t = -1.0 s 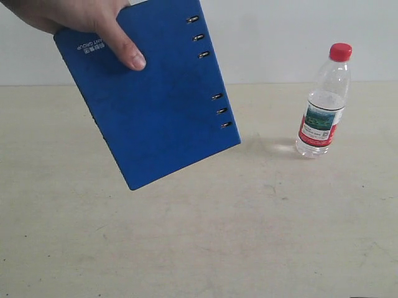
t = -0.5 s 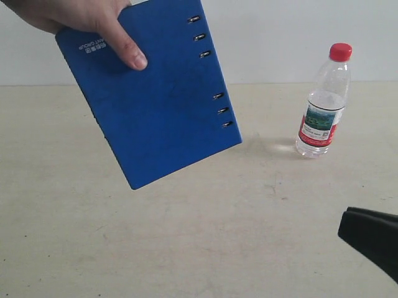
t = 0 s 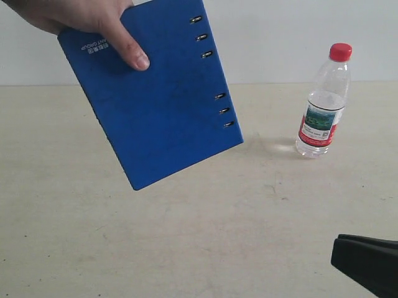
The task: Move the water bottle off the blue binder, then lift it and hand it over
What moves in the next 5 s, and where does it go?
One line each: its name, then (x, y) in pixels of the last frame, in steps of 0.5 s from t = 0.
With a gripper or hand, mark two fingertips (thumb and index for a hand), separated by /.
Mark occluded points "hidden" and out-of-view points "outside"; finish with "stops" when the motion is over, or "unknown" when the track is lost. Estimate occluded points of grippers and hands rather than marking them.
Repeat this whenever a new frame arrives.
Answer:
blue ring binder: (157, 87) (155, 89) (154, 89) (153, 87) (152, 87) (152, 92) (152, 93) (151, 94) (151, 91) (154, 90) (157, 91)
human hand: (145, 66)/(140, 32) (144, 68)/(139, 34) (142, 68)/(137, 34) (140, 67)/(135, 33) (139, 66)/(134, 33) (139, 71)/(134, 38) (139, 72)/(134, 39) (137, 73)/(132, 40) (138, 71)/(133, 37) (140, 69)/(135, 36) (144, 70)/(139, 36)
robot's right gripper: (334, 253)/(334, 253) (395, 189)/(395, 189) outside outside outside outside stops

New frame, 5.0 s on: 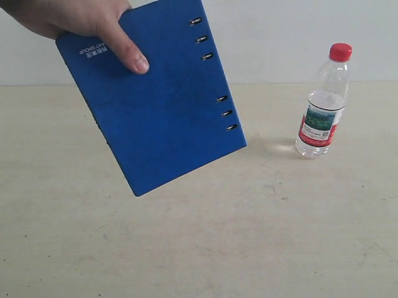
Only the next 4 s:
blue ring binder: (157, 91) (161, 95) (172, 88) (179, 83) (182, 82) (184, 83) (185, 86) (184, 82) (182, 84)
human hand: (144, 70)/(139, 36) (148, 74)/(142, 40) (156, 67)/(149, 34) (163, 62)/(154, 29) (165, 62)/(157, 29) (168, 63)/(159, 30) (169, 66)/(159, 33) (167, 63)/(157, 30) (165, 66)/(155, 33)

